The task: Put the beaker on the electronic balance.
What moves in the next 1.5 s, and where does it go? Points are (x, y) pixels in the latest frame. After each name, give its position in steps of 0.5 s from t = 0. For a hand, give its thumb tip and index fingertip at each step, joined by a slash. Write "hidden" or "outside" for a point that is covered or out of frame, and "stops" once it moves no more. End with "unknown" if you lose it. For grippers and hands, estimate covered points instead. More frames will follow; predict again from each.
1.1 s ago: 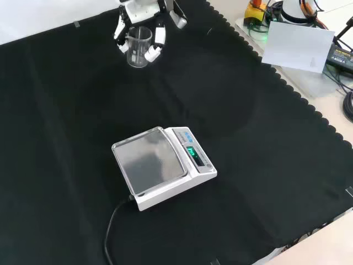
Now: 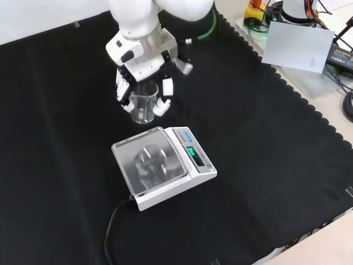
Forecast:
clear glass beaker: (143, 102) (144, 123) (148, 146) (151, 146)
white robot hand: (157, 112)/(130, 109) (158, 132)/(130, 132) (162, 155)/(135, 157) (168, 153)/(115, 158)

